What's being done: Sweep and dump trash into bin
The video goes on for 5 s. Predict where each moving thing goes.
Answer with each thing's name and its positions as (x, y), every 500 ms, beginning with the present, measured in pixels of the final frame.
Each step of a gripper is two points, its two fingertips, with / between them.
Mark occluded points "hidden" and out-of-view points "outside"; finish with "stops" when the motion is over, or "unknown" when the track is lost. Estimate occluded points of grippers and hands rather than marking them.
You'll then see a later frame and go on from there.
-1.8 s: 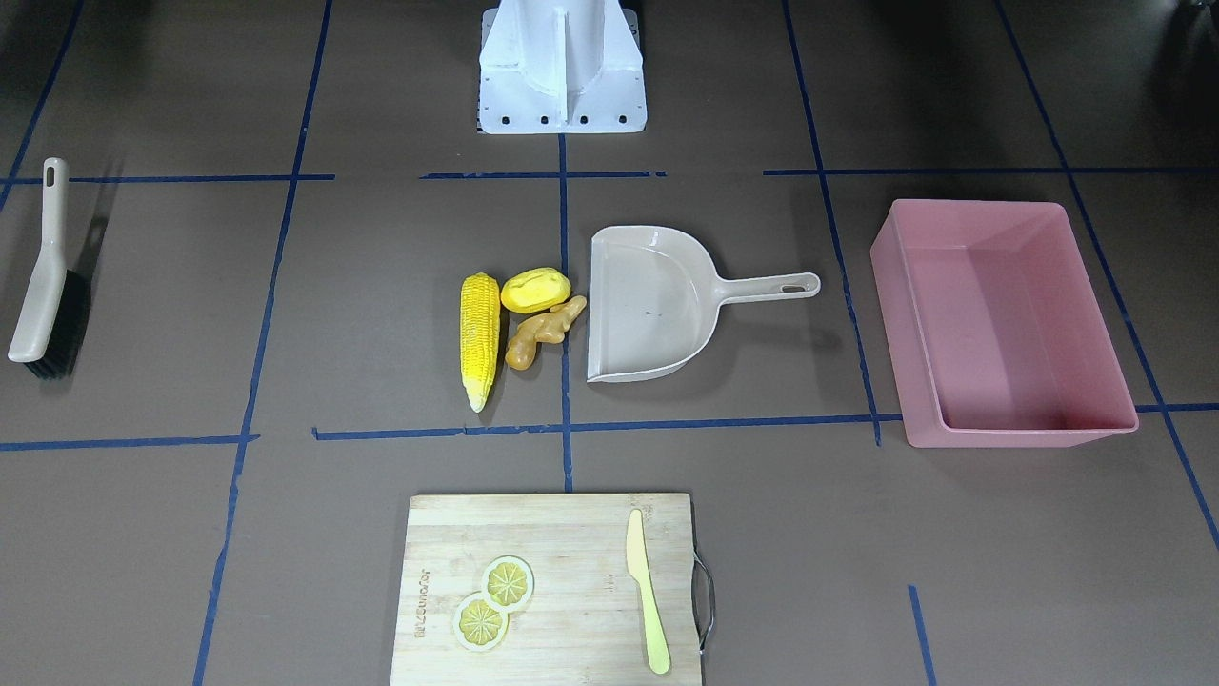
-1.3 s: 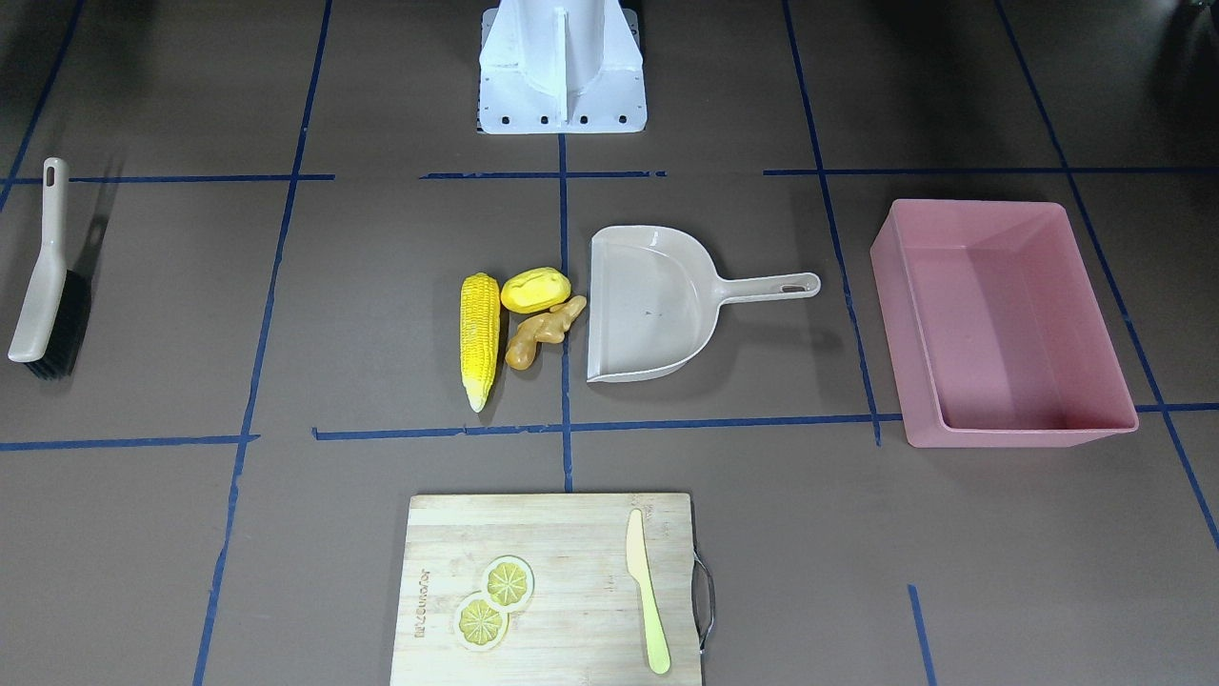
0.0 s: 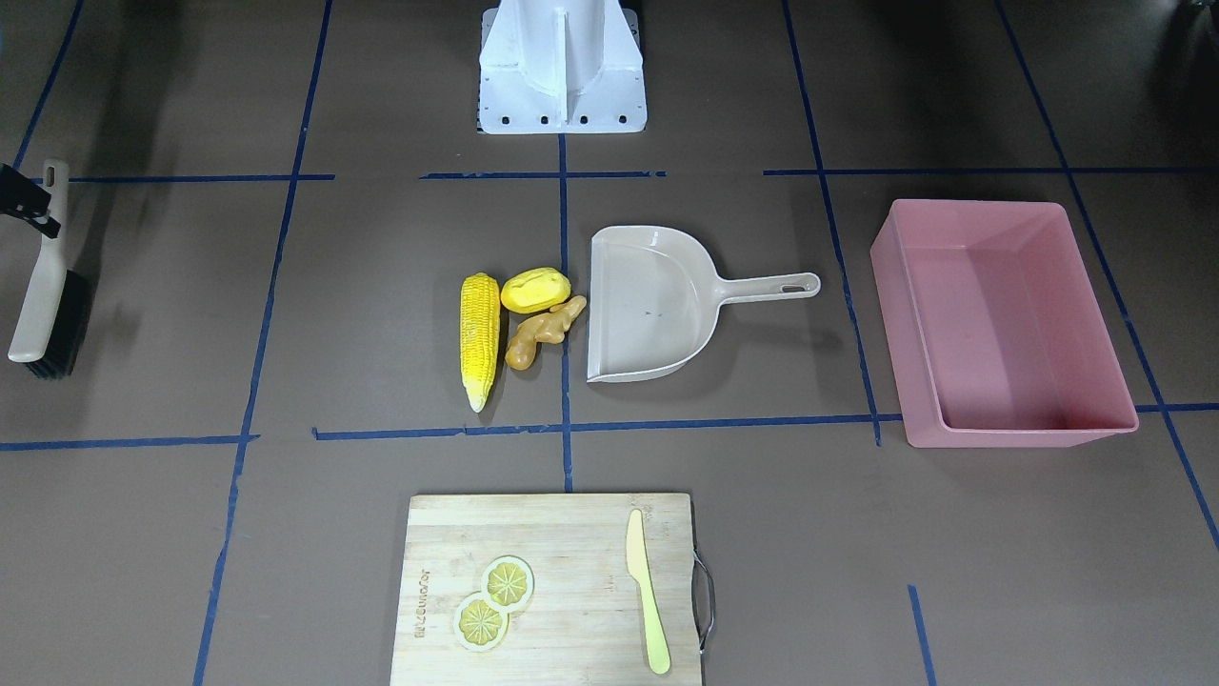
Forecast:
white brush with black bristles: (49, 282) (49, 282) (52, 281) (59, 282) (70, 290) (102, 314) (111, 316) stops
robot's left gripper: outside outside outside outside outside outside/(1187, 245) (1122, 318)/(1050, 254) (898, 295)/(861, 225) (785, 293)/(764, 229) (763, 307)/(751, 247) (755, 316)/(746, 258)
robot's right gripper: (30, 235)/outside (66, 241)/outside (59, 247)/(33, 248) (65, 242)/(45, 244) (79, 254)/(59, 256) (112, 278)/(91, 281) stops

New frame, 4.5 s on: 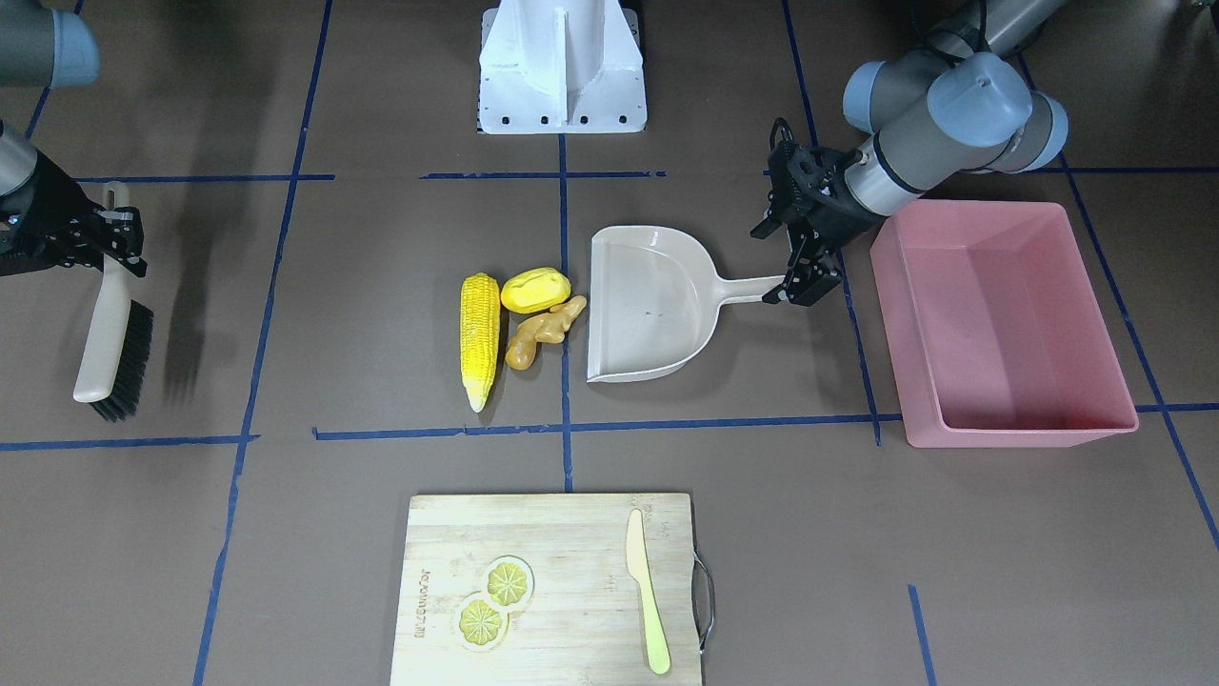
white brush with black bristles: (114, 314) (114, 314) (114, 314) (112, 314) (112, 314) (112, 314) (112, 314) (133, 311) (199, 302) (265, 292) (347, 280)
white dustpan: (674, 301) (674, 301) (674, 301) (676, 303) (682, 312) (688, 321) (692, 326) (689, 324) (677, 320) (665, 315) (659, 313)
robot's left gripper: (763, 305)/(751, 244) (756, 316)/(747, 258) (742, 317)/(735, 259) (733, 321)/(727, 267) (727, 315)/(724, 286) (736, 329)/(732, 308) (755, 334)/(750, 313) (745, 331)/(740, 310) (728, 327)/(723, 306) (714, 319)/(710, 298) (713, 318)/(709, 297)
robot's right gripper: (121, 275)/(100, 278) (121, 275)/(100, 278) (120, 275)/(99, 278) (119, 275)/(98, 278) (119, 275)/(98, 278) (119, 275)/(98, 278) (119, 274)/(99, 277) (120, 274)/(99, 277) (169, 267)/(149, 269) (272, 258)/(253, 259) (371, 241)/(354, 243)

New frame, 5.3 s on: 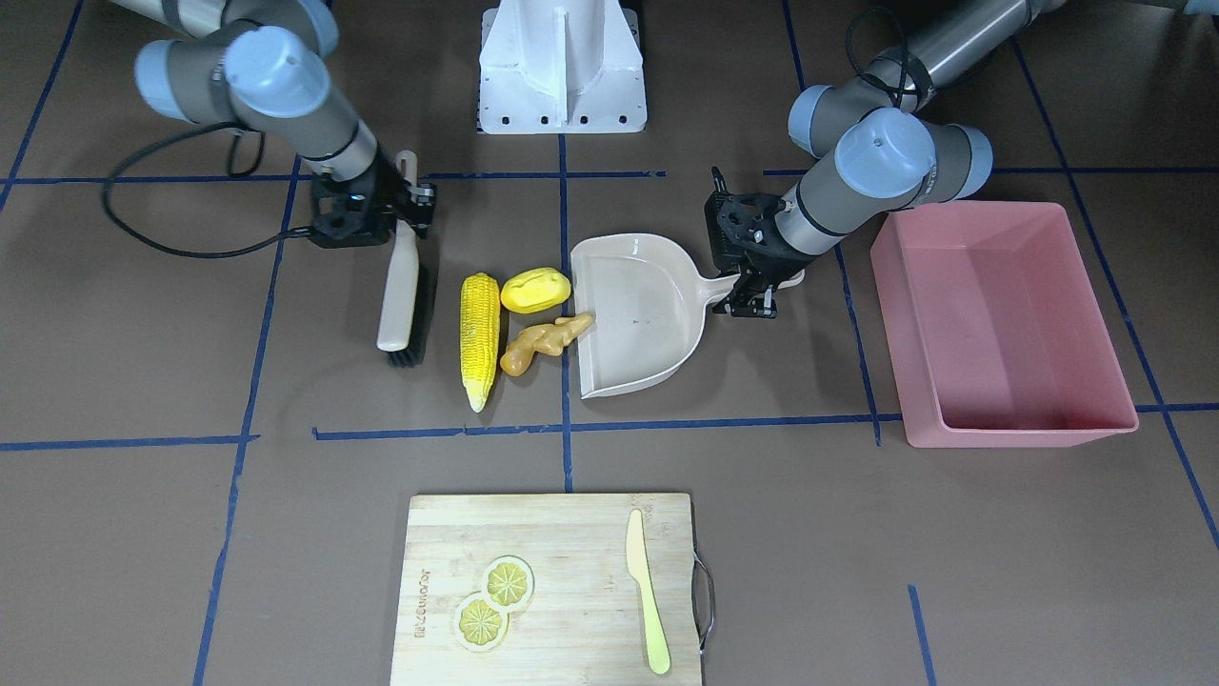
white brush with black bristles: (404, 272) (447, 278) (486, 281) (515, 278) (538, 275) (560, 273) (566, 268) (572, 264) (579, 259) (570, 261) (560, 263)
yellow corn cob: (480, 339) (497, 340) (518, 341) (546, 339) (572, 337) (598, 335) (605, 335) (613, 335) (620, 335) (614, 336) (606, 337)
yellow toy potato: (535, 290) (551, 287) (571, 281) (597, 270) (616, 267) (636, 265) stops
tan ginger root: (543, 343) (551, 342) (565, 340) (592, 337) (616, 338) (640, 339) (647, 337) (654, 335) stops
robot's right gripper: (416, 239)/(399, 241) (464, 247)/(447, 248) (495, 247)/(478, 248) (523, 245)/(506, 248) (543, 241)/(526, 244) (564, 244)/(547, 246) (578, 242)/(561, 245) (586, 234)/(570, 238) (580, 234)/(563, 238) (569, 233)/(552, 236) (560, 235)/(543, 237)

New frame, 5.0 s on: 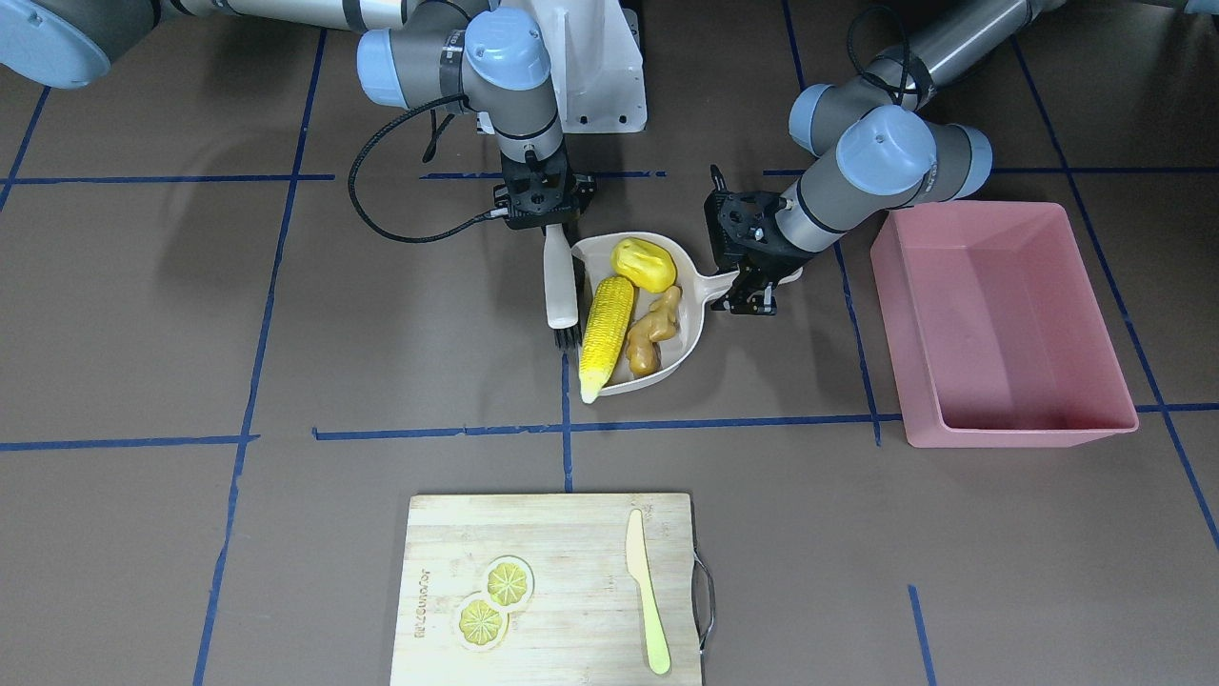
white brush with black bristles: (560, 263) (556, 264) (545, 264) (530, 264) (515, 263) (508, 267) (500, 270) stops
white dustpan: (659, 311) (656, 309) (659, 305) (665, 298) (678, 293) (748, 312) (818, 331) (934, 337) (1058, 341) (1157, 340) (1214, 334)
yellow corn cob: (606, 337) (602, 337) (603, 333) (609, 325) (621, 321) (697, 344) (773, 367) (909, 374) (1052, 380) (1163, 382) (1217, 381)
yellow toy potato: (644, 265) (642, 263) (645, 258) (649, 251) (660, 245) (723, 260) (786, 275) (894, 278) (1008, 279) (1105, 283) (1172, 291)
tan ginger root: (653, 330) (651, 328) (653, 324) (658, 318) (671, 315) (748, 334) (825, 354) (951, 353) (1084, 349) (1168, 347) hidden
robot's left gripper: (711, 315)/(707, 294) (708, 313)/(704, 292) (710, 312)/(706, 291) (712, 308)/(708, 288) (727, 300)/(722, 279) (780, 306)/(773, 284) (879, 327)/(867, 303) (1020, 323)/(1002, 299) (1128, 305)/(1105, 283) outside/(1199, 269) outside
robot's right gripper: (560, 235)/(543, 237) (557, 236)/(540, 239) (545, 225)/(527, 227) (527, 221)/(509, 223) (518, 230)/(500, 231) (509, 236)/(491, 237) (504, 239)/(486, 240) stops

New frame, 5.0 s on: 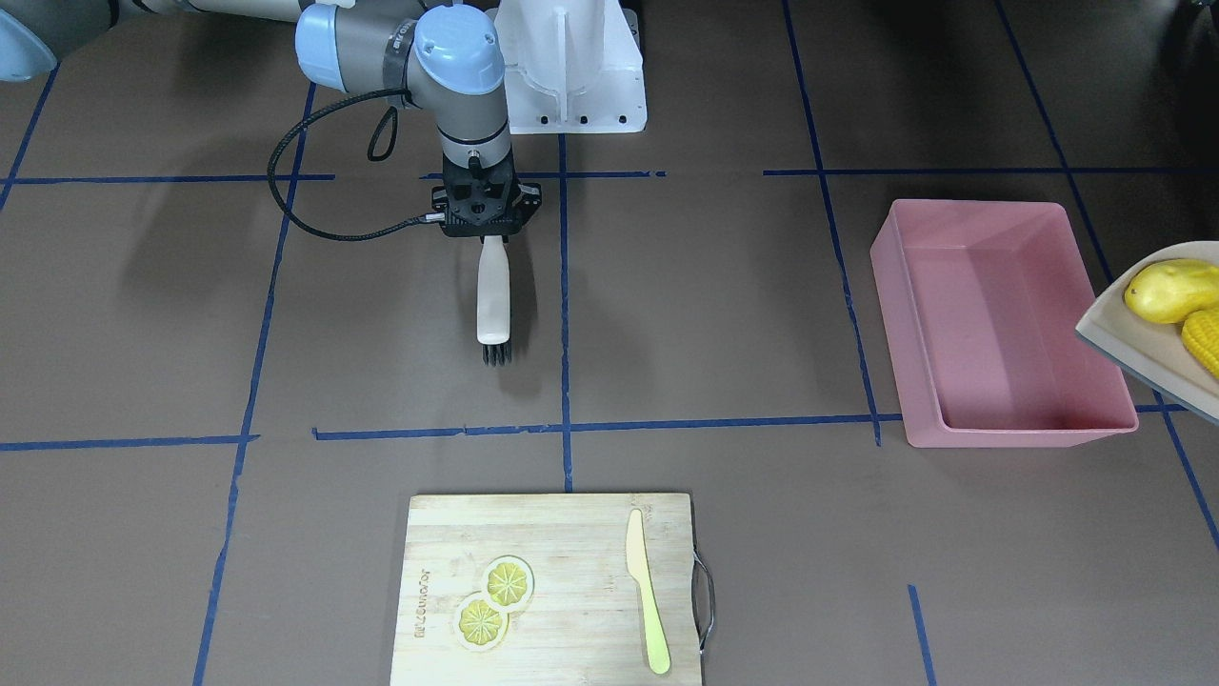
white dustpan: (1215, 333) (1193, 343) (1183, 352) (1181, 362) (1195, 365) (1210, 368) (1217, 371) (1217, 374) (1211, 373) (1193, 370) (1105, 350)
yellow corn cob: (1217, 381) (1188, 384) (1164, 385) (1146, 385) (1071, 344) (992, 301) (947, 276) stops
yellow toy potato: (1173, 292) (1157, 296) (1156, 301) (1165, 308) (1159, 312) (1152, 315) (1110, 337) (1020, 385) (971, 406) (967, 400) (966, 397)
tan ginger root: hidden (1217, 347) (1215, 357) (1208, 374) (1116, 360) (1019, 343) (964, 333) stops
robot's left gripper: outside outside outside outside outside outside outside outside outside outside outside/(1209, 280)

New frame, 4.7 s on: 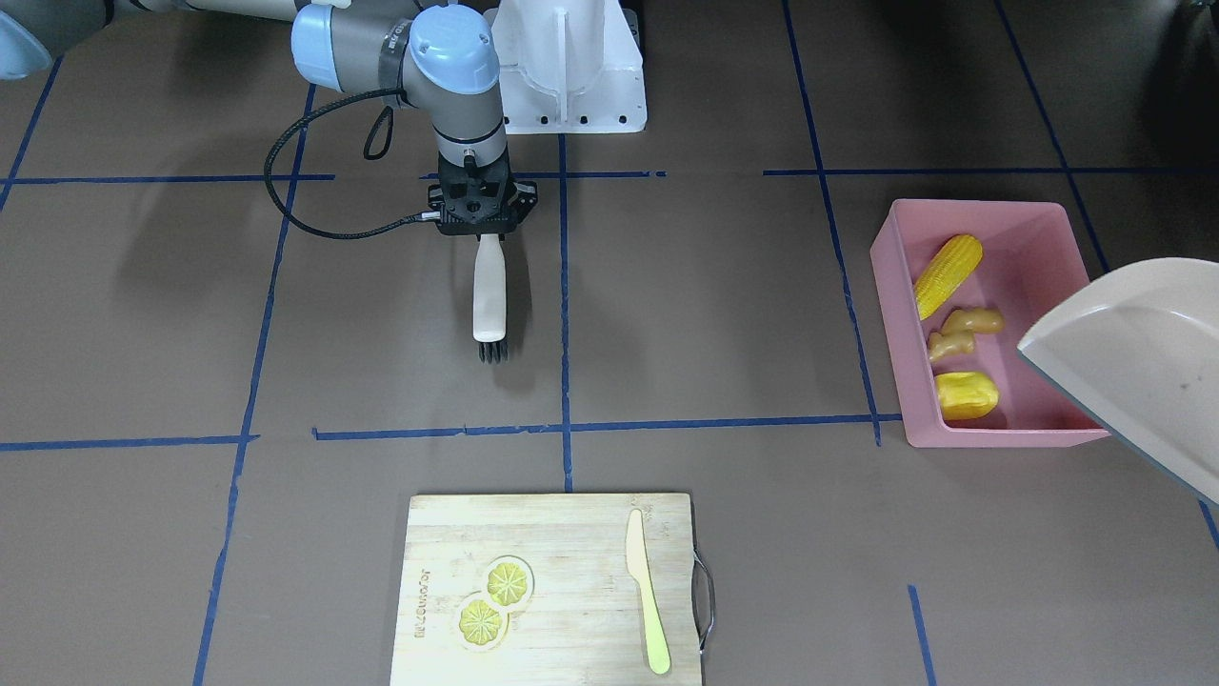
white dustpan: (1185, 368) (1035, 335) (885, 302) (780, 285) (720, 284) (660, 282) stops
robot's left gripper: outside (1145, 299)/(1121, 274) (949, 289)/(938, 264) (809, 291)/(804, 269) (735, 292)/(732, 271) (710, 293)/(707, 272) (712, 311)/(704, 263) (718, 304)/(701, 245) (787, 317)/(751, 257) (936, 348)/(878, 293) (1176, 342)/(1084, 308)

